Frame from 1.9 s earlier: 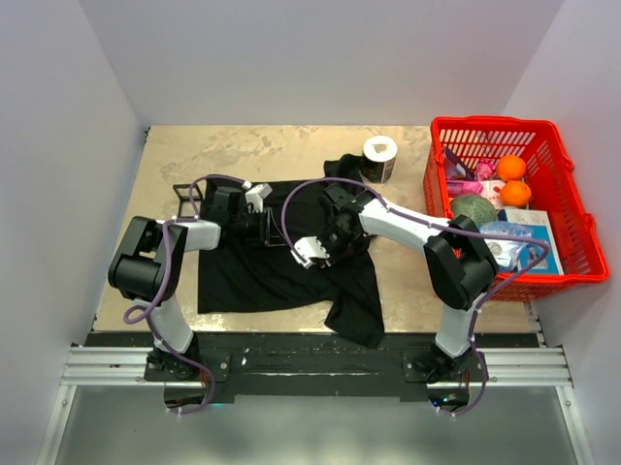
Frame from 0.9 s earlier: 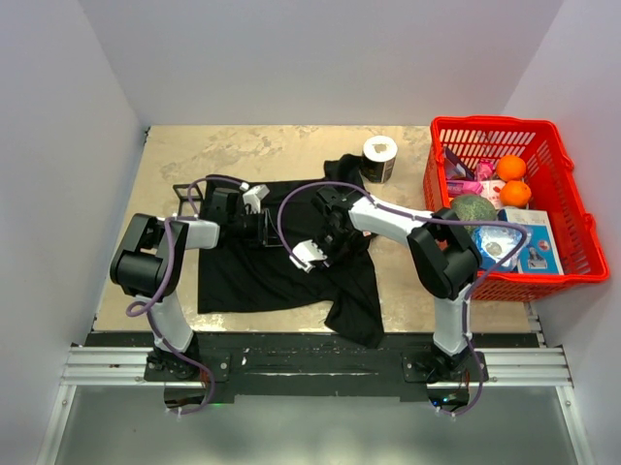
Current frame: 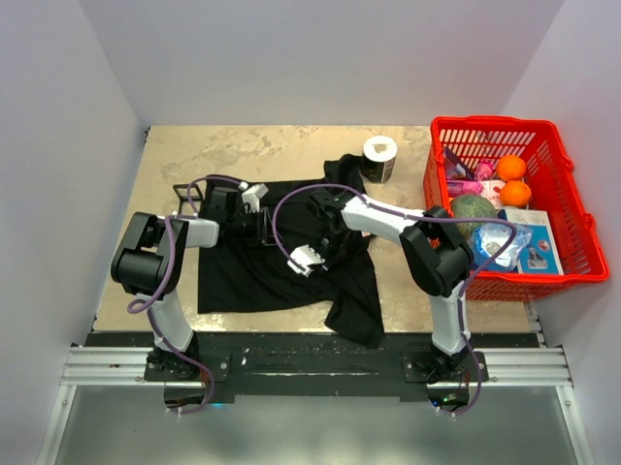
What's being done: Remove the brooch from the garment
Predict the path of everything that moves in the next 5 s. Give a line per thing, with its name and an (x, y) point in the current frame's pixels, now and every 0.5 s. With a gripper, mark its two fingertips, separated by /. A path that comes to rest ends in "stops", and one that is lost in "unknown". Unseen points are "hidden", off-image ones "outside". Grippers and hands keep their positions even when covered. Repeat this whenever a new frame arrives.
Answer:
small round brooch backing: hidden hidden hidden hidden hidden (330, 227) (328, 233) (313, 243) (302, 266) stops
robot's left gripper: (280, 241)/(284, 241) (280, 241)/(284, 241) (280, 241)/(284, 241) (281, 241)/(284, 241) (284, 238)/(287, 239) (304, 249)/(306, 251) (304, 248)/(306, 250) (274, 239)/(277, 241) (247, 238)/(250, 240) stops
robot's right gripper: (323, 270)/(318, 265) (322, 266)/(319, 264) (321, 265)/(320, 265) (320, 263)/(320, 263) (320, 254)/(320, 254) (327, 227)/(327, 227) (329, 233)/(329, 233) (312, 244)/(312, 244) (300, 266)/(300, 266) stops

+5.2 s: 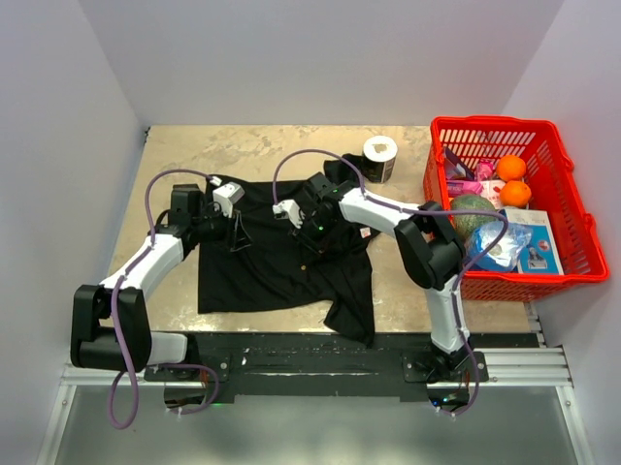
robot's left gripper: (249, 239)/(252, 241) (251, 240)/(255, 241) (253, 245)/(257, 246) (254, 254)/(257, 255) (254, 255)/(258, 256) (304, 242)/(308, 246) (321, 247)/(325, 252) (323, 254)/(327, 259) (329, 254)/(333, 259) (332, 255)/(332, 256) (331, 259)/(331, 259)
robot's right gripper: (303, 264)/(304, 261) (321, 259)/(323, 251) (320, 261)/(323, 250) (321, 260)/(321, 259) (327, 252)/(327, 252) (339, 250)/(339, 250) (335, 247)/(335, 247) (335, 241)/(335, 241) stops

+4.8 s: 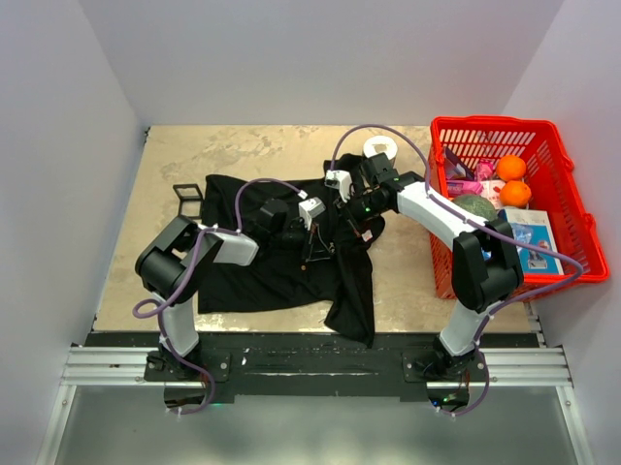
gold brooch: (332, 247) (328, 259) (320, 266) hidden hidden hidden hidden (270, 283) stops
robot's left gripper: (332, 254)/(332, 254) (328, 266)/(328, 266) (320, 272)/(320, 272) (286, 257)/(286, 257) (261, 258)/(261, 258) (262, 267)/(262, 267) (265, 264)/(264, 282) (243, 232)/(254, 253) (208, 230)/(228, 237) (204, 225)/(226, 231) (204, 223)/(225, 228)
robot's right gripper: (336, 240)/(336, 240) (340, 239)/(340, 239) (349, 235)/(349, 235) (340, 217)/(344, 211) (318, 231)/(319, 227) (317, 231)/(319, 227) (318, 232)/(320, 227) (305, 241)/(306, 237) (306, 271)/(305, 266) (305, 271)/(306, 267) (302, 274)/(304, 269)

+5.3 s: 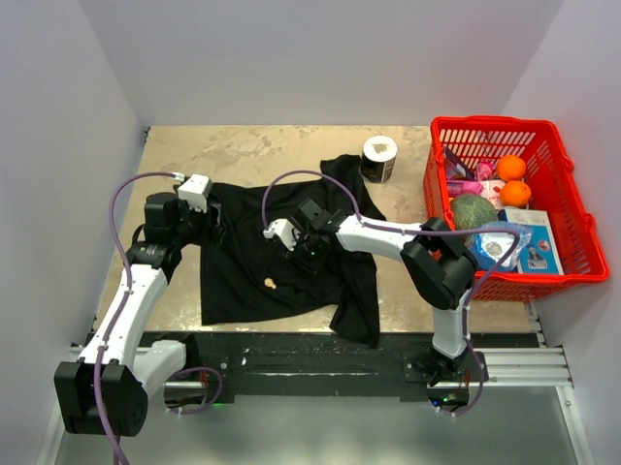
robot's left gripper: (204, 222)/(225, 227) (203, 221)/(224, 226) (203, 220)/(224, 225) (204, 220)/(225, 225) (205, 220)/(226, 225) (206, 220)/(226, 225) (217, 224)/(235, 229) (209, 235)/(224, 237) (173, 218)/(192, 216) (166, 216)/(185, 212) (163, 213)/(182, 209)
robot's right gripper: (302, 276)/(303, 271) (303, 274)/(304, 271) (301, 277)/(303, 272) (303, 275)/(304, 271) (303, 275)/(305, 273) (305, 273)/(305, 273) (302, 265)/(302, 265) (267, 273)/(267, 273) (265, 283)/(265, 283) stops

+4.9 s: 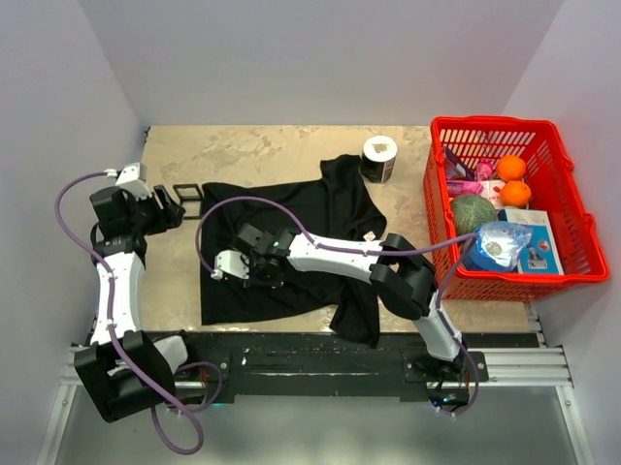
robot's left gripper: (164, 213)/(183, 209) (162, 212)/(181, 208) (162, 212)/(181, 208) (163, 212)/(182, 208) (164, 211)/(183, 207) (165, 211)/(183, 208) (165, 211)/(184, 207) (165, 211)/(184, 207) (166, 203)/(186, 201) (244, 227)/(250, 243) (274, 280)/(273, 283)
robot's right gripper: (269, 282)/(269, 282) (270, 284)/(270, 284) (271, 285)/(271, 285) (271, 285)/(271, 285) (271, 283)/(271, 283) (272, 279)/(272, 279) (272, 280)/(272, 280) (272, 282)/(272, 281) (275, 271)/(277, 261) (316, 207)/(323, 200) (335, 176)/(343, 169)

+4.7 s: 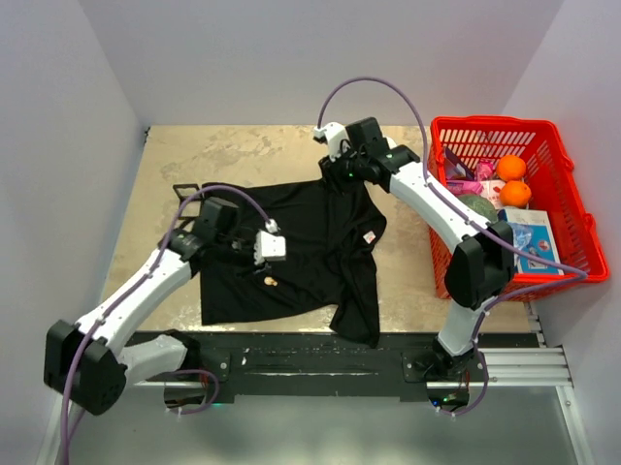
robot's left gripper: (271, 259)/(271, 271) (275, 280)/(274, 282) (275, 278)/(275, 280) (274, 282)/(274, 283) (276, 282)/(276, 283) (280, 278)/(280, 281) (281, 279)/(281, 285) (278, 280)/(278, 281) (280, 243)/(280, 245) (265, 271)/(266, 278) (265, 271)/(267, 275)
robot's right gripper: (328, 192)/(335, 186) (345, 170)/(354, 164) (347, 175)/(356, 168) (347, 175)/(356, 169) (347, 175)/(356, 169) (347, 175)/(356, 169) (348, 179)/(356, 173) (347, 180)/(356, 174) (347, 182)/(355, 175) (346, 185)/(354, 179) (346, 187)/(354, 181)

